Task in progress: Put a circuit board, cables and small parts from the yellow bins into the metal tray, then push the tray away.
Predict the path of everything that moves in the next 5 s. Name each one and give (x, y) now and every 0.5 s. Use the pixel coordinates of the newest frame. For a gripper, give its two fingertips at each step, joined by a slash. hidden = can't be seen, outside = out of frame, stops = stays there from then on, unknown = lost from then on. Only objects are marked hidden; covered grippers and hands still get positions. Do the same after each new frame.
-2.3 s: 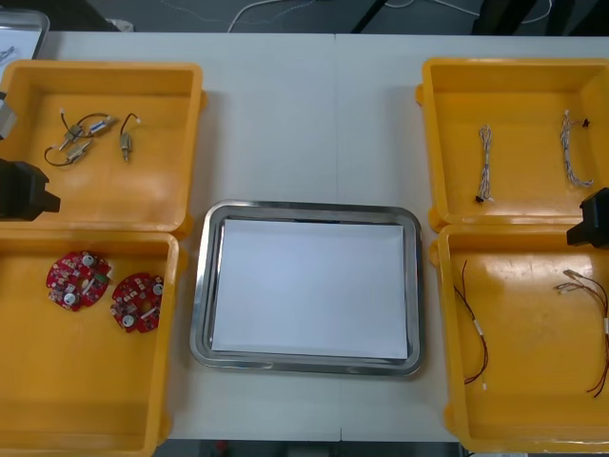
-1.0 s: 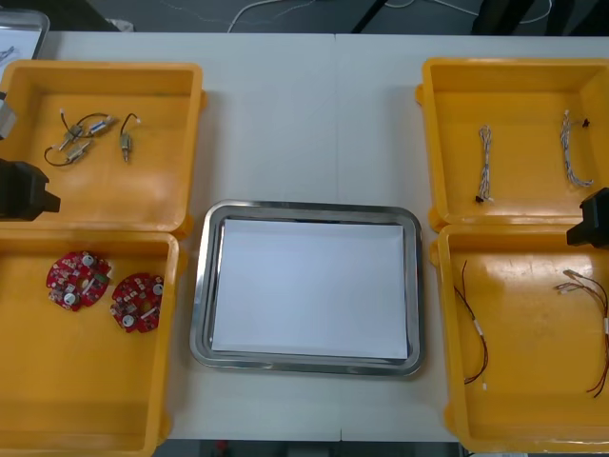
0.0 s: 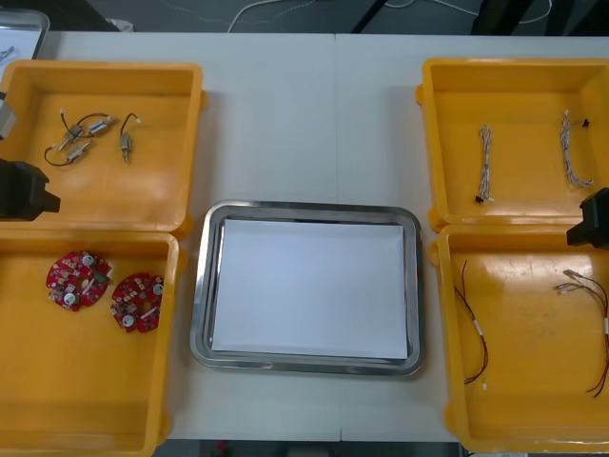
left gripper: (59, 200)/(58, 209) (59, 200)/(58, 209) (59, 204)/(58, 213) (64, 210)/(63, 220) (69, 216)/(68, 227) (50, 225)/(48, 236) (14, 235)/(12, 247) outside (56, 274)/(55, 285) (74, 279)/(72, 288) (70, 293)/(69, 303)
right gripper: (567, 232)/(569, 243) (567, 232)/(569, 243) (566, 236)/(568, 246) outside outside outside (605, 322)/(606, 333) outside (603, 347)/(604, 358) (595, 350)/(595, 361) (582, 358)/(583, 368)

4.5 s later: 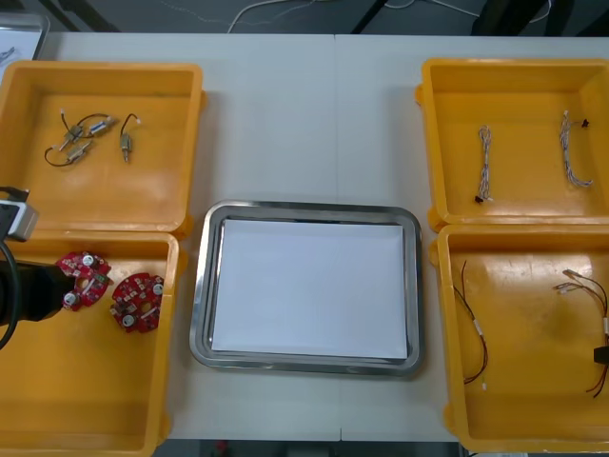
round red circuit board: (78, 280) (78, 280) (79, 280) (80, 280) (79, 280) (79, 280) (79, 280) (78, 280) (77, 282) (74, 290) (70, 298)
red and black wire harness: (592, 322) (592, 322) (592, 322) (590, 321) (578, 319) (565, 321) (560, 324) (554, 327) (550, 329) stops
left gripper: (74, 279)/(72, 288) (70, 293)/(69, 303) (79, 291)/(76, 300) (85, 289)/(82, 299) (80, 293)/(78, 303) (79, 295)/(77, 305) (82, 294)/(79, 305) (85, 292)/(81, 304) (85, 293)/(81, 306) (78, 303)/(74, 315) (71, 313)/(67, 325)
right gripper: (595, 350)/(595, 361) (582, 358)/(583, 368) (589, 353)/(589, 370) (593, 346)/(592, 370) (584, 339)/(585, 363) (568, 341)/(569, 361) (556, 335)/(557, 351) (544, 328)/(545, 341) (536, 322)/(536, 333) (541, 321)/(541, 331) (546, 319)/(546, 329)

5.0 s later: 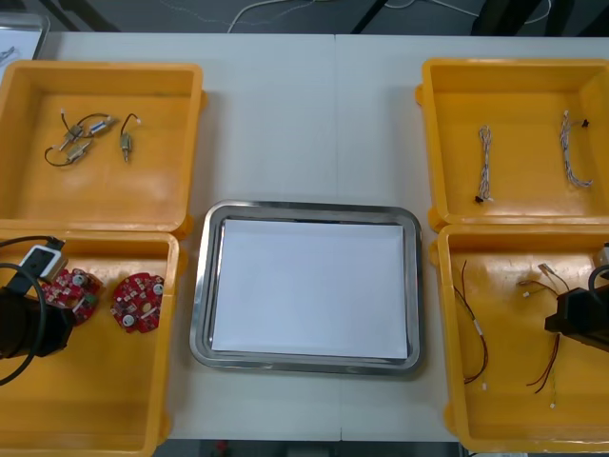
round red circuit board: (70, 298) (51, 321) (32, 344) stops
red and black wire harness: (550, 329) (550, 329) (549, 329) (544, 326) (550, 314) (573, 305) (561, 300) (566, 304) (563, 291) (559, 278) (555, 265)
left gripper: (71, 313)/(67, 325) (53, 339)/(48, 349) (35, 364)/(30, 374) (34, 371)/(29, 380) (43, 353)/(39, 365) (32, 328)/(29, 343) (21, 305)/(25, 326) (14, 304)/(11, 322) (34, 301)/(25, 326) (55, 298)/(39, 331) (71, 299)/(50, 336)
right gripper: (546, 319)/(546, 329) (539, 317)/(539, 327) (532, 315)/(532, 325) (539, 316)/(542, 325) (553, 302)/(557, 312) (578, 288)/(580, 302) (569, 282)/(578, 310) (574, 290)/(587, 325) (570, 278)/(582, 305) (567, 266)/(578, 285) (563, 254)/(573, 268)

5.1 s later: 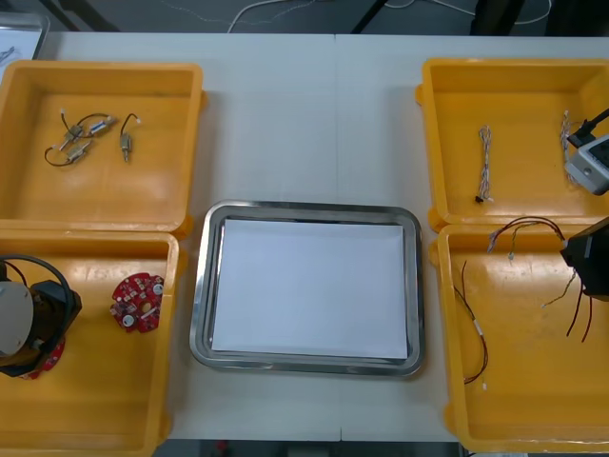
round red circuit board: (32, 347) hidden (32, 347) (32, 347) (31, 347) (25, 349) (35, 338) (71, 307) (107, 275) (168, 272) (207, 274)
left gripper: (73, 301)/(52, 338) (76, 310)/(49, 352) (69, 312)/(41, 354) (66, 314)/(39, 353) (62, 316)/(36, 351) (58, 317)/(33, 351) (69, 309)/(46, 342) (101, 288)/(82, 318) (133, 267)/(119, 294) (192, 270)/(178, 294) (236, 272)/(219, 295)

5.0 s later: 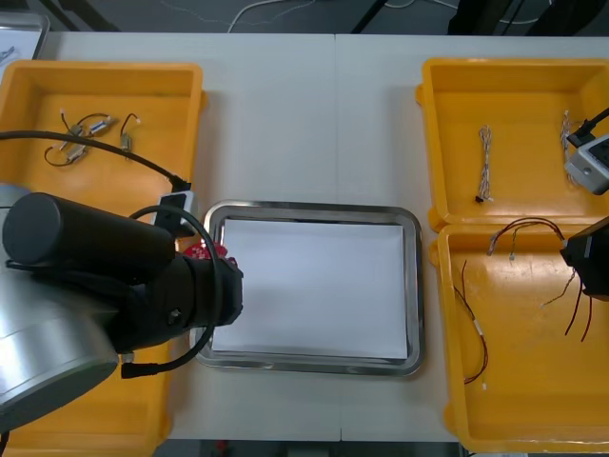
round red circuit board: (207, 274) hidden hidden hidden hidden (247, 308) stops
red and black wire harness: (554, 263) (554, 263) (554, 263) (554, 263) (554, 263) (554, 263) (554, 263) (554, 263) (549, 268) (524, 277) (465, 290)
left gripper: (236, 272)/(219, 295) (246, 284)/(227, 303) (256, 295)/(235, 310) (265, 307)/(244, 318) (268, 307)/(246, 317) (270, 308)/(249, 316) (271, 309)/(249, 316) (271, 307)/(246, 315) (266, 284)/(245, 303) (229, 248)/(215, 273) (156, 213)/(148, 231)
right gripper: (562, 251)/(572, 266) (562, 251)/(572, 266) (562, 251)/(572, 266) (562, 251)/(572, 266) (562, 251)/(572, 266) (562, 251)/(572, 266) (562, 251)/(572, 266) (562, 251)/(572, 266) (557, 256)/(566, 270) (531, 264)/(540, 278) (467, 277)/(476, 290)

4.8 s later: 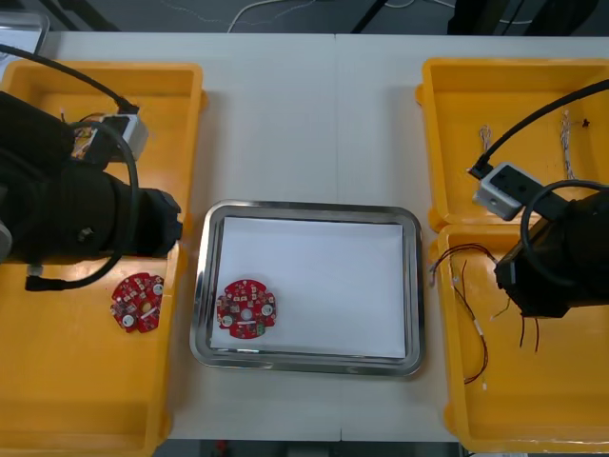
red and black wire harness: (493, 284) (422, 299) (363, 313) (353, 326) (347, 334) (345, 328) stops
left gripper: (179, 221)/(169, 242) (122, 200)/(116, 216) (73, 181)/(69, 193) (54, 166)/(52, 177) (51, 141)/(48, 151) (74, 132)/(69, 141) (90, 141)/(84, 150) (98, 150)/(88, 160) (91, 155)/(75, 166) (87, 156)/(70, 169) (87, 155)/(68, 170)
right gripper: (499, 271)/(507, 286) (420, 286)/(429, 297) (355, 301)/(364, 309) (341, 315)/(351, 320) (336, 320)/(342, 328) (339, 310)/(331, 334) (355, 268)/(348, 292) (378, 217)/(373, 242) (419, 169)/(414, 199) (475, 152)/(470, 179) (517, 142)/(511, 165)

